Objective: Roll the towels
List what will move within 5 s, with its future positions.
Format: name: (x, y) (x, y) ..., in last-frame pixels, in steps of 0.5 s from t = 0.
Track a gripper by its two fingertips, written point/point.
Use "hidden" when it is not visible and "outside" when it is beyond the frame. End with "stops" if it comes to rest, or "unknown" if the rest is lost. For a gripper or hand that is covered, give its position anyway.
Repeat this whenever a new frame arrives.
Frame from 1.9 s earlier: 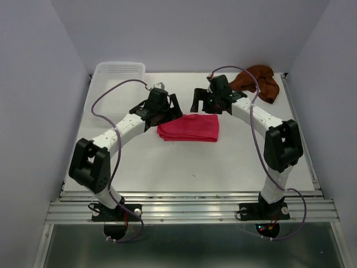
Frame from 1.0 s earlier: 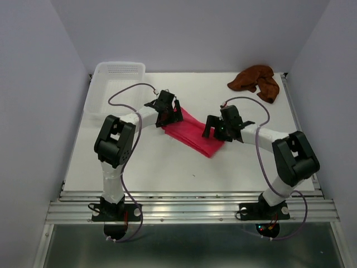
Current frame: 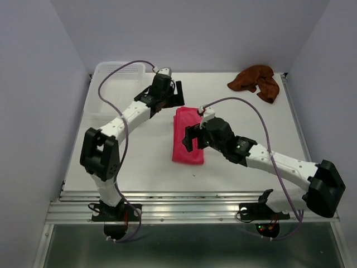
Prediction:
robot's left gripper: (167, 103)/(184, 101) (161, 164)/(177, 159) (171, 158)/(179, 155) (176, 157)/(176, 157) (171, 157)/(177, 154) (161, 149)/(176, 142) (157, 144)/(172, 138) (161, 147)/(176, 143) (167, 143)/(178, 140) (172, 144)/(178, 142) (171, 145)/(177, 143)
robot's right gripper: (182, 140)/(199, 133) (192, 161)/(200, 143) (189, 171)/(193, 154) (188, 167)/(192, 155) (189, 160)/(189, 160) (182, 149)/(182, 148) (185, 148)/(185, 148) (187, 145)/(188, 144) (191, 149)/(195, 142) (197, 148)/(203, 135) (191, 160)/(194, 146)

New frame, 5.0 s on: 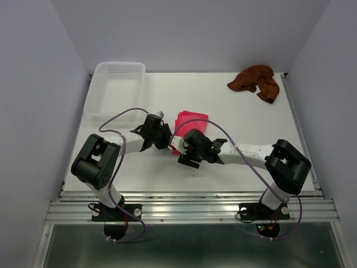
pink towel: (190, 134) (190, 134) (176, 144) (175, 146) (179, 143) (180, 142) (186, 139) (188, 136) (187, 136) (181, 140) (182, 139)
robot's left gripper: (171, 145)/(177, 143) (170, 145)/(177, 143) (156, 141)/(170, 135) (143, 149)/(158, 140) (153, 154)/(167, 148) (153, 151)/(167, 143) (158, 144)/(170, 137) (160, 143)/(173, 136) (161, 144)/(173, 137) (156, 141)/(170, 133) (155, 142)/(169, 134)
robot's right gripper: (190, 161)/(194, 146) (192, 150)/(192, 148) (175, 156)/(176, 154) (174, 159)/(175, 159) (174, 154)/(175, 154) (176, 155)/(178, 155) (175, 147)/(181, 141) (178, 157)/(184, 146) (185, 148)/(187, 144) (178, 149)/(178, 148) (182, 146)/(183, 146)

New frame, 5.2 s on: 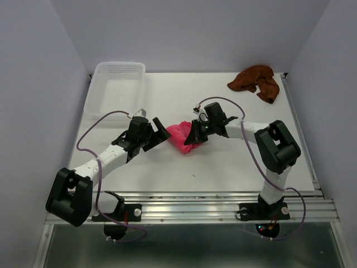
pink towel: (186, 137) (188, 136) (193, 133) (195, 131) (197, 130) (197, 132) (193, 139) (190, 142) (192, 140) (196, 137) (197, 138)
robot's left gripper: (157, 143)/(171, 135) (165, 141)/(178, 134) (175, 135)/(187, 129) (180, 135)/(193, 129) (188, 128)/(197, 124) (189, 129)/(190, 129) (183, 137)/(185, 137) (182, 140)/(183, 139) (173, 146)/(188, 138) (180, 141)/(194, 134) (188, 141)/(201, 135)
robot's right gripper: (184, 144)/(185, 145) (191, 141)/(191, 141) (198, 139)/(198, 139) (204, 136)/(204, 137) (205, 135)/(207, 137) (199, 132)/(207, 130) (183, 145)/(191, 136) (188, 150)/(196, 142) (192, 146)/(193, 145) (197, 144)/(198, 144) (201, 143)/(201, 144)

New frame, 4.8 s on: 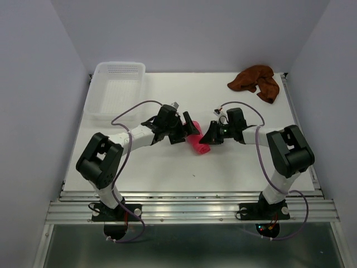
pink towel: (197, 137) (198, 139) (200, 139) (188, 123) (154, 71) (128, 67) (127, 70) (127, 74) (124, 79) (123, 82) (123, 82)
robot's left gripper: (186, 140)/(199, 133) (188, 141)/(202, 134) (196, 136)/(198, 135) (184, 122)/(187, 121) (150, 68)/(153, 66) (121, 63)/(123, 60) (121, 69)/(123, 66) (121, 76)/(123, 73) (117, 85)/(122, 74) (116, 88)/(123, 75) (113, 80)/(121, 66)
robot's right gripper: (199, 143)/(200, 144) (201, 145)/(202, 145) (202, 145)/(202, 145) (203, 131)/(211, 131) (208, 121)/(221, 121) (206, 113)/(219, 115) (204, 113)/(217, 115) (203, 114)/(216, 118) (203, 113)/(216, 116) (203, 112)/(216, 115) (205, 107)/(219, 109)

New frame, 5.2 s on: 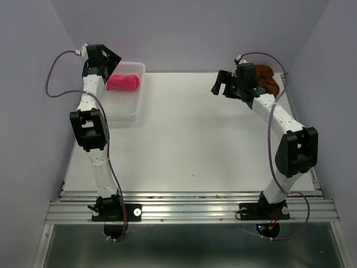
brown towel: (257, 82) (257, 82) (256, 82) (237, 76) (195, 82) (199, 140) stops
robot's left gripper: (110, 73)/(119, 59) (106, 71)/(117, 57) (121, 88)/(132, 76) (122, 92)/(133, 80) (120, 102)/(132, 90) (133, 132)/(146, 121) (145, 162)/(158, 153) (152, 154)/(159, 147) (158, 150)/(158, 150) (158, 139)/(158, 139) (158, 138)/(158, 138)
robot's right gripper: (213, 90)/(229, 93) (245, 69)/(260, 76) (243, 80)/(249, 83) (233, 60)/(233, 60) (224, 67)/(225, 67) (249, 123)/(268, 127) (251, 125)/(269, 133) (250, 126)/(267, 134) (250, 129)/(267, 137) (245, 133)/(260, 141) (244, 133)/(255, 139)

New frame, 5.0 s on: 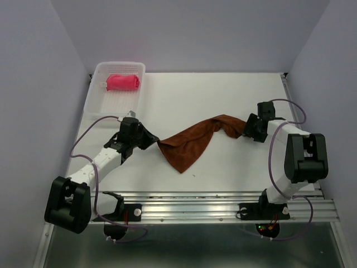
brown towel: (200, 139) (200, 139) (206, 135) (232, 139) (229, 142) (229, 142) (226, 138) (210, 121) (200, 121) (206, 125) (210, 123)
robot's left gripper: (158, 138)/(158, 138) (157, 138)/(157, 138) (149, 113)/(149, 113) (146, 128)/(154, 122) (170, 134)/(179, 130) (179, 134)/(183, 132) (181, 132)/(181, 132) (147, 95)/(147, 95) (127, 105)/(127, 105) (146, 110)/(146, 110) (155, 95)/(155, 95)
robot's right gripper: (244, 134)/(255, 139) (249, 132)/(249, 132) (262, 105)/(262, 105) (265, 107)/(265, 107) (263, 114)/(263, 114) (264, 115)/(264, 115) (266, 115)/(266, 115) (286, 107)/(286, 107) (299, 109)/(299, 109) (284, 113)/(284, 113) (272, 103)/(272, 103)

